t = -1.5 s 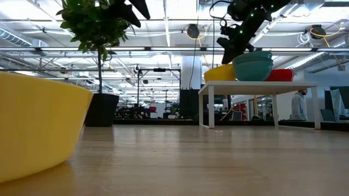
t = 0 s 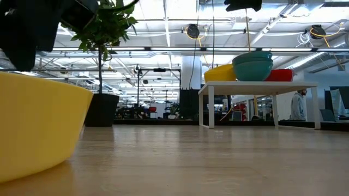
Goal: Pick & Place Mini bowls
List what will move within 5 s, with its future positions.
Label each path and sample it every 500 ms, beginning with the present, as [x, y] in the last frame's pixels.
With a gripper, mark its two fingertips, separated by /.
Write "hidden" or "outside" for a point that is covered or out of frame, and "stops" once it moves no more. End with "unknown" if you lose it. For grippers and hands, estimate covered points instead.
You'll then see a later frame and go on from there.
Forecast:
small yellow bowl: [38, 124] [92, 111] [146, 97] [190, 95] [197, 116] [201, 120] [201, 120] [202, 121] [203, 121] [208, 111] [211, 71]
robot's left gripper: [38, 76]/[57, 55] outside/[11, 137] [101, 119]/[101, 118] [183, 98]/[183, 98] [189, 112]/[190, 112] [189, 111]/[191, 111] [174, 88]/[183, 83] [150, 5]/outside outside outside outside
robot's right gripper: [225, 4]/[227, 10] outside/[227, 5] outside/[228, 5] [230, 21]/[230, 24] [229, 25]/[229, 28] [229, 25]/[230, 28] [233, 37]/[232, 41] [232, 74]/[223, 77] [227, 113]/[214, 107] [222, 133]/[215, 127] [209, 66]/[209, 66]

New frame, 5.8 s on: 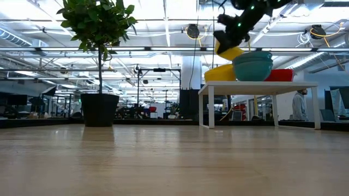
small yellow bowl: [230, 48] [226, 56] [223, 63] [220, 70] stops
robot's left gripper: outside outside outside outside outside outside outside outside outside [94, 20]/[84, 1] [101, 40]/[95, 26]
robot's right gripper: [219, 51]/[219, 51] [216, 60]/[216, 60] [208, 64]/[208, 64] [207, 66]/[210, 66] [209, 35]/[214, 37] [231, 2]/[236, 7] [243, 9]/[246, 16] [246, 13]/[245, 24] [253, 27]/[250, 38] [258, 46]/[255, 57] [257, 59]/[256, 69]

